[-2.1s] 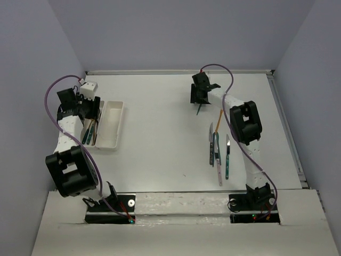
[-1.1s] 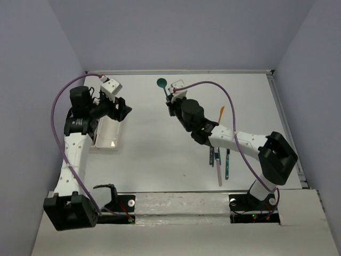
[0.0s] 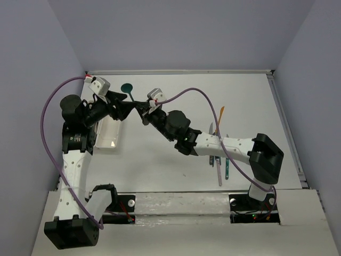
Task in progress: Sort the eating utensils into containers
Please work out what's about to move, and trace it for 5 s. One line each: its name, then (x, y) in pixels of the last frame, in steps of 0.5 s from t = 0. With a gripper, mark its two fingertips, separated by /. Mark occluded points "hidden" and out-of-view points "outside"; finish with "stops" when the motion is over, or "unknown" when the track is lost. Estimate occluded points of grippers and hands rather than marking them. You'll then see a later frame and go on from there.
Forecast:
teal plastic spoon: (134, 102) (129, 103) (114, 101) (95, 111) (91, 121) (91, 124) stops
orange plastic knife: (219, 121) (219, 121) (219, 121) (219, 121) (219, 121) (219, 121) (219, 121) (219, 121) (218, 119) (212, 106) (157, 95)
robot's left gripper: (128, 95)/(137, 102) (129, 96)/(134, 100) (126, 96)/(126, 96) (92, 109)/(92, 109) (93, 122)/(93, 122) (90, 121)/(97, 122) (91, 116)/(99, 117) (87, 117)/(97, 119) (83, 118)/(95, 121) (81, 118)/(92, 120) (72, 125)/(84, 127)
robot's right gripper: (132, 103)/(132, 103) (129, 106)/(129, 106) (124, 111)/(133, 102) (146, 112)/(158, 104) (150, 116)/(162, 108) (187, 113)/(200, 111) (224, 129)/(235, 132) (217, 121)/(225, 122) (219, 121)/(219, 121) (218, 107)/(218, 107) (152, 91)/(152, 91)

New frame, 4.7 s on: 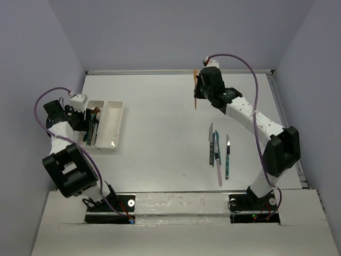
orange plastic knife: (196, 90) (130, 98) (113, 107) (110, 114) (112, 125) (112, 128) stops
green-handled steel knife: (228, 157) (228, 157) (228, 157) (228, 157) (228, 157) (228, 157) (228, 157) (228, 156) (230, 154) (203, 114) (144, 103)
robot's left gripper: (80, 122)/(92, 124) (73, 128)/(86, 130) (75, 130)/(87, 132) (76, 130)/(88, 131) (76, 130)/(88, 131) (77, 130)/(89, 131) (77, 127)/(89, 129) (78, 126)/(90, 129) (77, 126)/(89, 129) (76, 126)/(88, 128) (72, 127)/(86, 130)
robot's right gripper: (196, 90)/(196, 90) (126, 95)/(126, 95) (113, 110)/(113, 110) (110, 115)/(110, 115) (109, 119)/(112, 120) (132, 111)/(137, 110) (220, 149)/(232, 152) (226, 159)/(234, 161) (229, 160)/(229, 160) (222, 118)/(222, 118) (124, 105)/(124, 105)

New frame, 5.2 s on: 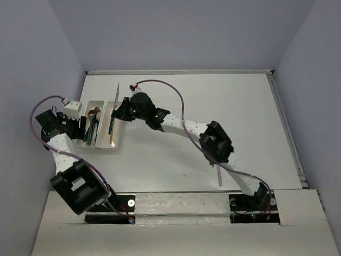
green-handled steel knife: (114, 109) (114, 117) (113, 122) stops
teal plastic knife: hidden (218, 148) (218, 148) (218, 148) (218, 148) (218, 148) (220, 147) (220, 140) (215, 114) (132, 106) (108, 118)
robot's right gripper: (113, 114)/(113, 114) (112, 124)/(112, 124) (110, 123)/(113, 124) (132, 112)/(138, 110) (221, 146)/(224, 146) (217, 148)/(220, 148) (220, 147)/(222, 147) (222, 143)/(222, 143) (217, 116)/(217, 116) (128, 105)/(128, 105) (108, 116)/(108, 116)

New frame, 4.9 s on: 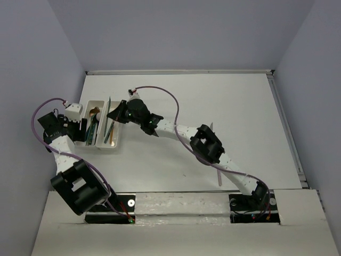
teal plastic knife: (107, 116) (109, 126) (110, 130) (110, 130) (110, 130) (110, 130) (110, 130) (112, 130) (112, 130) (116, 132) (116, 132)
robot's left gripper: (71, 130)/(85, 133) (73, 127)/(88, 130) (97, 117)/(109, 122) (108, 113)/(119, 118) (110, 110)/(116, 112) (114, 110)/(118, 112) (117, 113)/(117, 113) (117, 115)/(117, 115) (114, 116)/(120, 118) (110, 110)/(120, 113) (100, 106)/(113, 110)
robot's right gripper: (108, 115)/(108, 115) (110, 120)/(112, 121) (114, 115)/(118, 115) (151, 107)/(156, 107) (160, 116)/(165, 116) (164, 119)/(168, 119) (167, 120)/(172, 120) (169, 119)/(174, 119) (171, 118)/(176, 118) (200, 129)/(206, 130) (220, 164)/(227, 164)

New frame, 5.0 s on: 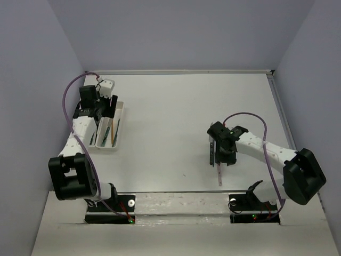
pink-handled steel knife: (218, 161) (218, 161) (219, 160) (200, 115) (127, 108) (111, 117) (111, 121) (109, 126) stops
robot's left gripper: (100, 106)/(113, 110) (85, 116)/(100, 118) (84, 118)/(98, 120) (85, 121)/(99, 123) (78, 123)/(93, 124) (77, 123)/(92, 124) (78, 123)/(92, 124) (78, 123)/(93, 124) (78, 123)/(93, 125) stops
robot's right gripper: (220, 164)/(227, 164) (215, 166)/(222, 167) (219, 166)/(219, 166) (204, 125)/(204, 125) (115, 108)/(115, 108) (111, 124)/(112, 124) (109, 127)/(110, 128) (110, 122)/(113, 122) (189, 121)/(195, 121) (218, 143)/(220, 144) (211, 147)/(214, 147)

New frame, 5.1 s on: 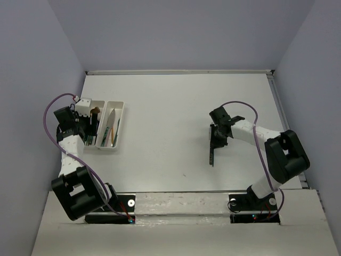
dark blue plastic knife: (213, 149) (213, 149) (212, 149) (210, 149) (210, 148) (214, 148) (225, 143) (222, 127) (176, 107) (118, 115) (110, 121)
robot's left gripper: (80, 125)/(95, 127) (80, 125)/(95, 127) (80, 125)/(94, 127) (79, 125)/(94, 127) (79, 125)/(94, 127) (79, 125)/(94, 127) (78, 124)/(93, 127) (76, 124)/(92, 127) (78, 124)/(94, 127) (65, 128)/(82, 129) (65, 128)/(82, 129)
robot's right gripper: (212, 147)/(213, 147) (215, 146)/(216, 147) (213, 148)/(214, 148) (211, 148)/(213, 148) (209, 147)/(212, 147) (215, 147)/(215, 147) (227, 143)/(227, 143) (229, 128)/(229, 128) (165, 100)/(165, 100) (109, 111)/(109, 111) (109, 119)/(112, 120)

